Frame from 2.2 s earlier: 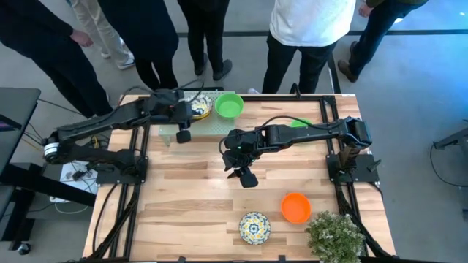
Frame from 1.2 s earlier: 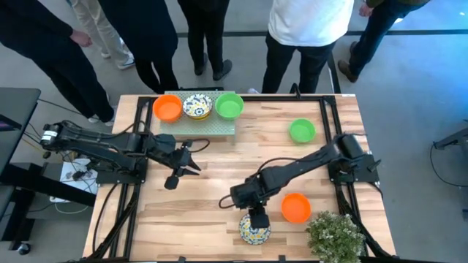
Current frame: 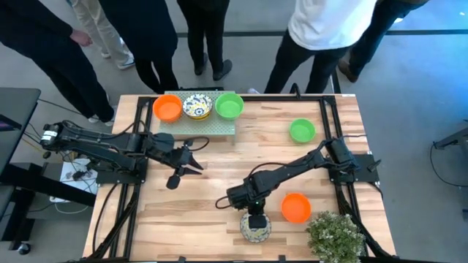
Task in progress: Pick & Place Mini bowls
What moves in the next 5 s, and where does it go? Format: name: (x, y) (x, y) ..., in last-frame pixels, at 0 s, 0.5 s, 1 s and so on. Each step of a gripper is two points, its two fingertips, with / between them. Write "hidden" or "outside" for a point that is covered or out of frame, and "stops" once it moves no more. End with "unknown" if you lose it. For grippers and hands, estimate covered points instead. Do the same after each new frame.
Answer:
blue and yellow patterned bowl: (255, 226) (241, 200) (234, 186) (230, 182) (228, 181) (220, 187) (209, 173) (198, 143) (188, 113) (191, 102) (193, 104)
robot's left gripper: (203, 170)/(201, 174) (202, 186)/(200, 190) (219, 181)/(215, 188) (223, 184)/(219, 190) (221, 188)/(221, 189) (213, 198)/(212, 198) (199, 194)/(199, 194) (188, 157)/(188, 158) (186, 125)/(186, 126) (193, 112)/(193, 112) (197, 115)/(197, 115)
robot's right gripper: (254, 214)/(254, 213) (244, 191)/(244, 190) (238, 171)/(238, 171) (237, 173)/(238, 173) (233, 175)/(235, 173) (230, 177)/(234, 172) (231, 178)/(233, 173) (236, 164)/(236, 159) (247, 164)/(248, 160) (248, 158)/(248, 153) (248, 163)/(248, 158)

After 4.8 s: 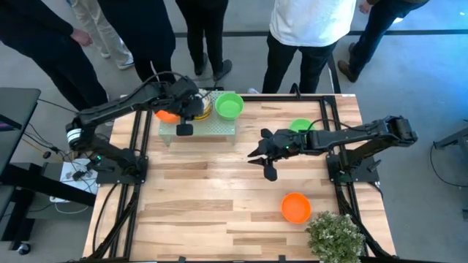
robot's left gripper: (196, 114)/(196, 115) (196, 116)/(196, 116) (196, 117)/(196, 118) (196, 116)/(196, 118) (195, 114)/(195, 117) (196, 114)/(196, 120) (195, 111)/(195, 118) (198, 116)/(197, 123) (198, 130)/(198, 137) (197, 170)/(196, 175) (198, 173)/(197, 178)
robot's right gripper: (248, 163)/(247, 158) (248, 163)/(248, 158) (248, 163)/(248, 158) (248, 163)/(248, 158) (248, 163)/(248, 158) (248, 163)/(248, 158) (248, 163)/(248, 158) (249, 163)/(249, 159) (249, 168)/(249, 163) (245, 176)/(244, 171) (270, 195)/(270, 190)

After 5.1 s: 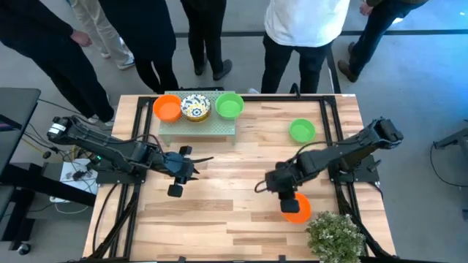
orange bowl: (295, 207) (294, 206) (292, 204) (291, 202) (283, 199) (246, 187) (230, 175) (231, 174) (219, 173) (203, 170) (187, 167)
robot's left gripper: (199, 174)/(198, 178) (199, 174)/(198, 179) (200, 174)/(199, 179) (200, 174)/(199, 179) (201, 174)/(200, 179) (208, 189)/(205, 194) (219, 186)/(216, 190) (225, 178)/(222, 183) (222, 182)/(220, 184) (212, 192)/(212, 193) (186, 183)/(186, 183)
robot's right gripper: (278, 197)/(277, 192) (288, 201)/(288, 196) (294, 195)/(294, 190) (292, 189)/(292, 184) (282, 188)/(282, 186) (252, 180)/(252, 179) (237, 165)/(237, 165) (241, 168)/(241, 168) (237, 173)/(238, 172) (236, 175)/(239, 170) (236, 179)/(239, 173)

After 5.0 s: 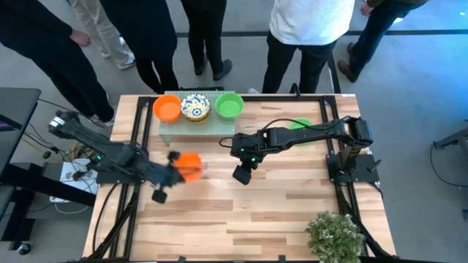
orange bowl: (187, 167) (171, 134) (159, 107) (162, 106) (164, 105) stops
robot's left gripper: (186, 183)/(186, 183) (167, 141)/(167, 141) (161, 121)/(161, 121) (165, 115)/(165, 115) (169, 115)/(169, 115) (168, 114)/(168, 115) (169, 114)/(170, 115) (171, 114)/(172, 116) (169, 119)/(170, 123) (193, 157)/(192, 161) (201, 169)/(201, 174)
robot's right gripper: (236, 179)/(239, 173) (232, 173)/(235, 169) (232, 173)/(234, 168) (232, 173)/(234, 168) (232, 173)/(234, 169) (232, 176)/(234, 172) (233, 179)/(235, 175) (233, 179)/(235, 174) (232, 177)/(234, 172) (245, 171)/(247, 167) (280, 157)/(282, 151)

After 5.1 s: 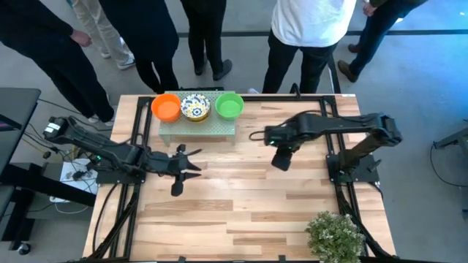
green bowl: hidden (302, 131) hidden hidden hidden (306, 126) (304, 124) (283, 120) (260, 115) (244, 108) (231, 103)
robot's right gripper: (281, 154)/(283, 148) (296, 150)/(299, 147) (292, 142)/(295, 139) (294, 145)/(296, 142) (297, 134)/(300, 131) (293, 133)/(295, 130) (295, 133)/(296, 132) (282, 136)/(282, 136) (244, 122)/(244, 122) (234, 113)/(234, 113) (232, 117)/(232, 117)

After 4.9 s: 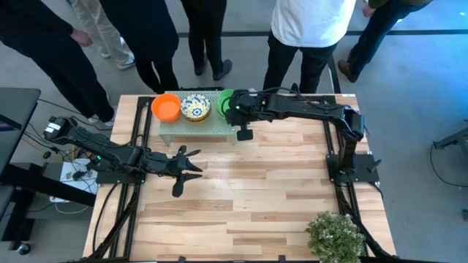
robot's left gripper: (203, 172)/(202, 176) (203, 172)/(202, 176) (203, 172)/(202, 176) (203, 172)/(202, 176) (202, 174)/(202, 178) (203, 174)/(202, 178) (203, 174)/(202, 178) (202, 173)/(201, 177) (185, 150)/(185, 154) (179, 145)/(180, 148) (172, 142)/(172, 146)
robot's right gripper: (232, 118)/(232, 118) (233, 116)/(233, 116) (232, 118)/(231, 112) (230, 121)/(229, 113) (255, 121)/(255, 120) (245, 106)/(245, 106) (241, 106)/(241, 106) (251, 108)/(251, 108) (262, 131)/(262, 131) (280, 139)/(280, 139) (288, 141)/(288, 141)

